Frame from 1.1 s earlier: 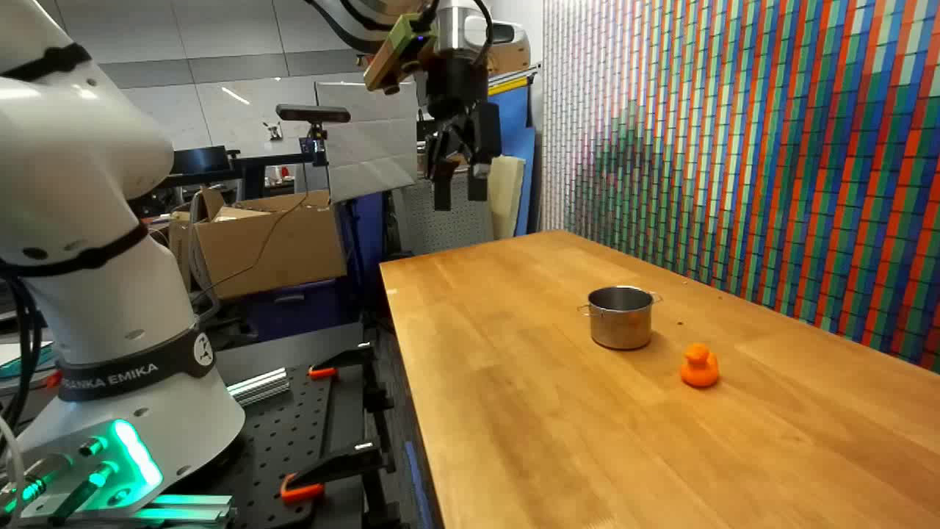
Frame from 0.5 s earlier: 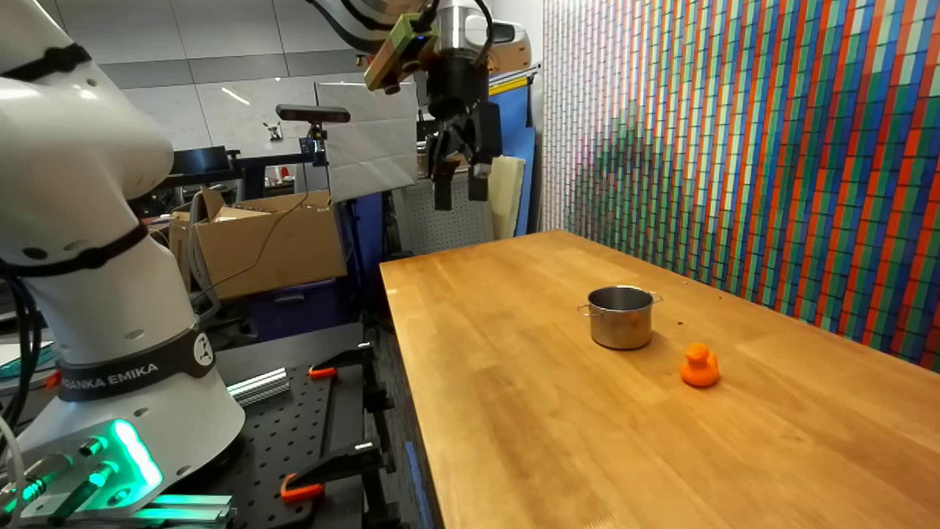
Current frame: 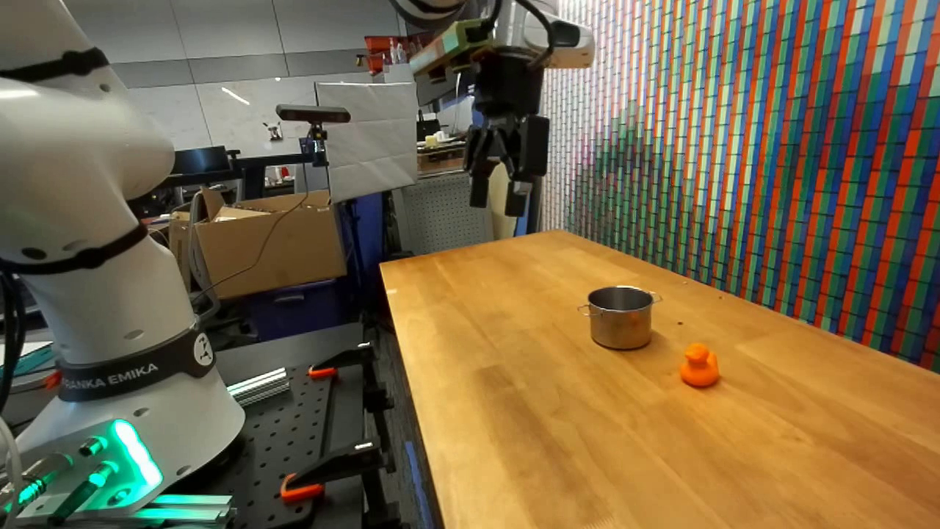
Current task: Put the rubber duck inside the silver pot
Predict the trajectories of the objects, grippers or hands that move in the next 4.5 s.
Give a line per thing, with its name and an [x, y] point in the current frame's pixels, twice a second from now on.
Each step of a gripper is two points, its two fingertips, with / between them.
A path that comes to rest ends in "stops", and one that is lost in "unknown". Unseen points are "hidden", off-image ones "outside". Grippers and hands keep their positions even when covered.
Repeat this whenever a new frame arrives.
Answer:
orange rubber duck: [699, 366] [699, 366] [699, 366] [699, 366] [700, 366] [702, 359] [689, 316] [639, 251] [632, 281] [628, 317]
black robot gripper: [477, 206]/[514, 215] [567, 233]/[617, 256] [615, 272]/[671, 299] [659, 311]/[721, 343] [672, 351]/[729, 386] [693, 362]/[723, 381] [681, 318]/[709, 335] [635, 255]/[654, 270] [624, 236]/[652, 255] [616, 219]/[653, 243]

